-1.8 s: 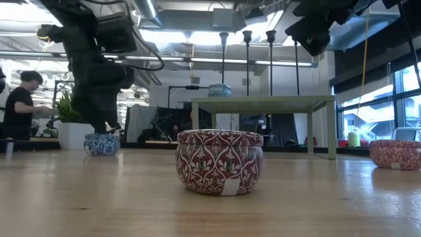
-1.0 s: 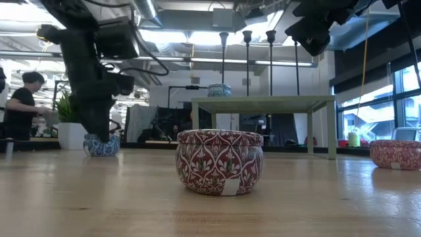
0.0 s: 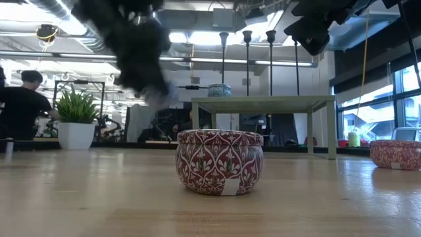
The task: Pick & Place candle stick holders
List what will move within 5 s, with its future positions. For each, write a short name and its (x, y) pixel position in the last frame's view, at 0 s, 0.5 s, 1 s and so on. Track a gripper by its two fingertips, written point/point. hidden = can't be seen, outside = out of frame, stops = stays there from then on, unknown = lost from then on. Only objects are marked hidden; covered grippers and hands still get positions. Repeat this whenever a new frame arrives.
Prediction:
dark blue patterned candle tin: (160, 95) (227, 44) (250, 76) (248, 79) (246, 83) (246, 86) (245, 88) stops
robot's left gripper: (159, 106)/(166, 96) (227, 49)/(235, 41) (248, 76)/(260, 76) (245, 83)/(258, 82) (244, 83)/(256, 82) (244, 88)/(254, 87) (243, 88)/(252, 87) (242, 78)/(251, 80) (220, 8)/outside (177, 25)/(176, 8) (164, 43)/(164, 27)
robot's right gripper: (292, 15)/(285, 33) (280, 17)/(276, 33) (269, 36)/(272, 42) (264, 52)/(265, 53) (251, 70)/(252, 71) (244, 75)/(245, 75) (247, 79)/(248, 79) (248, 66)/(249, 67) (266, 11)/(265, 13) outside outside

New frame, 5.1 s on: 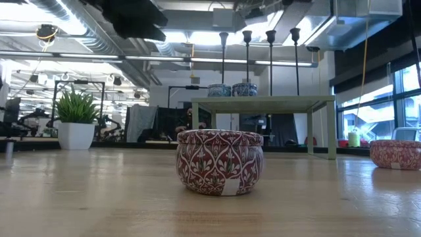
pink patterned candle tin: (397, 155) (397, 155) (397, 155) (397, 155) (397, 155) (396, 155) (394, 155) (388, 155) (382, 154) (388, 153) (393, 155)
robot's left gripper: (166, 39)/(167, 25) (173, 24)/(174, 12) (177, 19)/(178, 10) (175, 27)/(178, 16) (175, 29)/(177, 14) (176, 28)/(176, 11) stops
robot's right gripper: outside outside (267, 14)/(260, 29) (338, 79)/(331, 95) (370, 114)/(383, 121) (379, 142)/(397, 143) (377, 143)/(394, 144) (365, 143)/(376, 141) (368, 143)/(375, 142) (377, 144)/(384, 144) (381, 132)/(383, 132)

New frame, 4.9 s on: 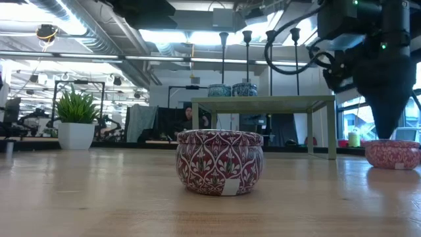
pink patterned candle tin: (393, 155) (393, 155) (395, 155) (395, 155) (395, 155) (396, 155) (397, 156) (371, 130) (306, 80) (266, 73) (270, 85)
robot's right gripper: (382, 140)/(384, 140) (372, 129)/(376, 130) (372, 142)/(379, 142) (377, 142)/(384, 142) (376, 142)/(388, 142) (380, 142)/(400, 143) (387, 154)/(406, 151) (381, 139)/(402, 142) (269, 46)/(286, 61) (257, 72)/(273, 75) (265, 82)/(279, 83)

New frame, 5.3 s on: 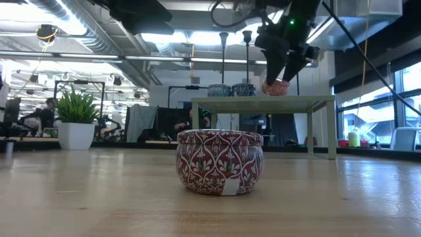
robot's right gripper: (269, 85)/(283, 84) (271, 86)/(281, 83) (273, 87)/(283, 84) (272, 88)/(282, 85) (269, 87)/(279, 86) (269, 87)/(280, 86) (268, 87)/(279, 86) (269, 68)/(280, 69) outside/(286, 35) (271, 7)/(230, 59) (229, 96)/(195, 118)

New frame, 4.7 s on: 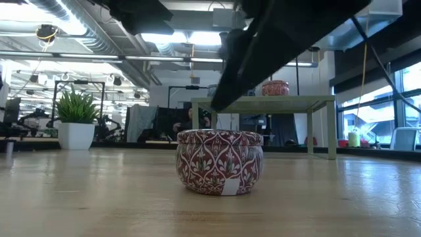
dark red floral candle tin: (220, 162) (220, 162) (226, 150) (233, 135) (295, 41) (313, 47) (315, 75) (307, 87) stops
robot's right gripper: (244, 85)/(216, 108) (232, 119)/(198, 131) (236, 154)/(201, 157) (231, 144)/(206, 150) (299, 33)/(278, 57) (314, 45)/(320, 42) (303, 78)/(315, 75) (297, 89)/(311, 86) stops

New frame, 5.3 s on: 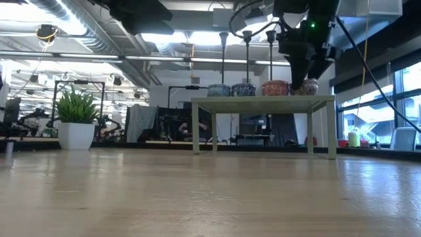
robot's left gripper: (173, 33)/(172, 19) (173, 33)/(172, 19) (173, 33)/(172, 19) (174, 31)/(173, 16) (178, 23)/(181, 3) (180, 33)/(183, 27) outside outside (115, 7)/(115, 7) (117, 24)/(117, 24) (117, 31)/(117, 31)
robot's right gripper: (295, 89)/(308, 87) (309, 86)/(322, 81) (284, 31)/(298, 50) (280, 10)/(282, 24) (282, 14)/(281, 16) (280, 12)/(279, 14) outside (317, 5)/(315, 7) (324, 38)/(322, 39) (332, 50)/(330, 51) (335, 58)/(333, 59)

